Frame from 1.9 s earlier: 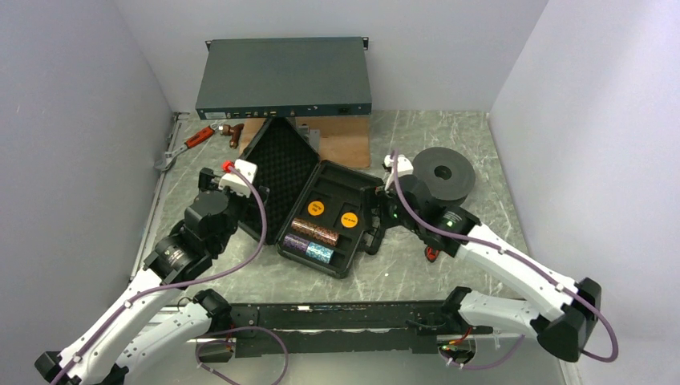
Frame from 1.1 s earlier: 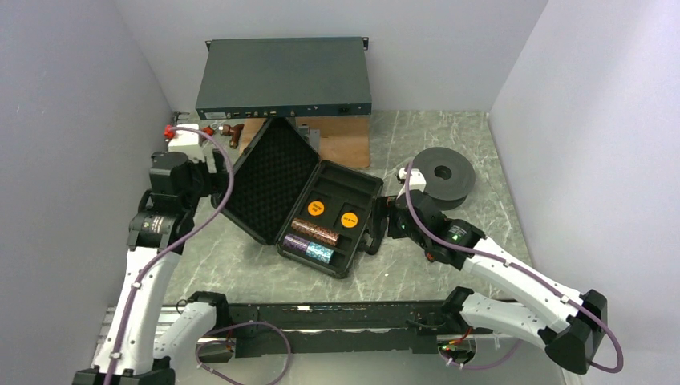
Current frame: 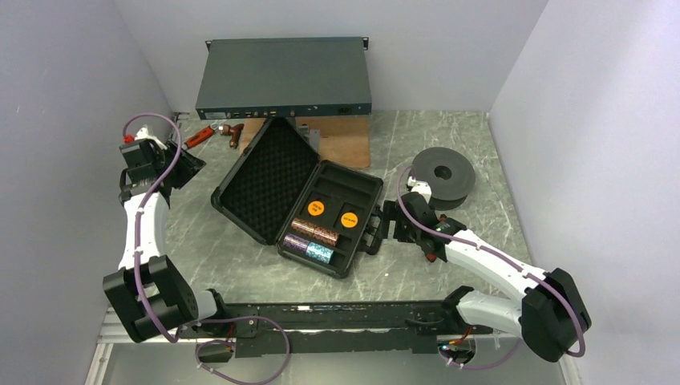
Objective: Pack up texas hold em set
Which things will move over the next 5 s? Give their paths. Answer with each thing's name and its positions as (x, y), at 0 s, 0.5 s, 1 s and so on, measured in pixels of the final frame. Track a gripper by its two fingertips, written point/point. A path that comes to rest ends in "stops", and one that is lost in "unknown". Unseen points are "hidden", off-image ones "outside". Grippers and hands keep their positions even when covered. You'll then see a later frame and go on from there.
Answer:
black poker set case: (302, 200) (302, 200) (303, 200) (306, 200) (312, 201) (318, 203) (324, 206) (329, 213) stops
robot's left gripper: (196, 171)/(204, 162) (220, 172)/(226, 166) (229, 169)/(237, 164) (239, 168)/(247, 164) (250, 173)/(258, 170) (267, 184)/(275, 183) (281, 195)/(288, 194) (292, 198)/(299, 199) (300, 199)/(316, 203) (331, 202)/(343, 209) (349, 219)/(350, 220)
robot's right gripper: (381, 229)/(409, 232) (383, 224)/(410, 228) (382, 226)/(409, 230) (374, 228)/(388, 229) (339, 206)/(346, 206) (313, 201)/(319, 201) (311, 202)/(317, 201) (352, 207)/(361, 207) (394, 211)/(404, 213) (395, 232)/(404, 235) (394, 237)/(400, 239)

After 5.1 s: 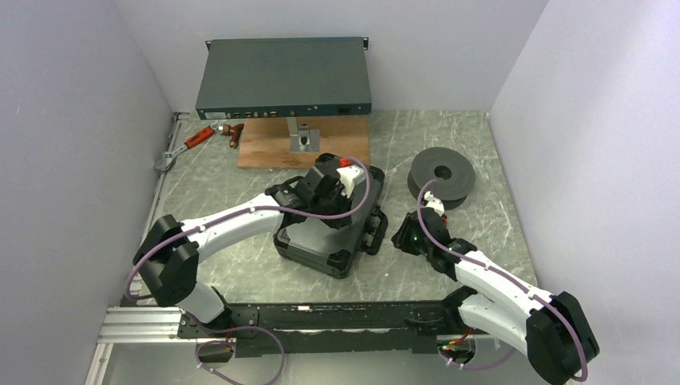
robot's right gripper: (393, 238)/(399, 240) (391, 237)/(394, 238) (388, 239)/(390, 239) (386, 236)/(387, 236) (381, 229)/(382, 229) (376, 225)/(376, 225) (371, 220)/(372, 220) (371, 221)/(372, 221) (374, 228)/(374, 229) stops

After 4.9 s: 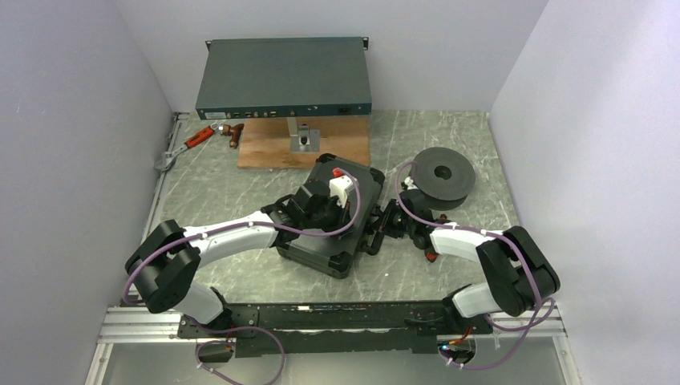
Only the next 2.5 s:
robot's left gripper: (355, 229)/(355, 229) (353, 230)/(353, 230) (336, 237)/(341, 241) (293, 209)/(313, 225) (233, 190)/(267, 203) (221, 193)/(256, 201)
robot's right gripper: (372, 227)/(372, 227) (376, 229)/(376, 229) (383, 224)/(390, 225) (379, 210)/(399, 209) (381, 198)/(404, 193) (388, 184)/(414, 180)

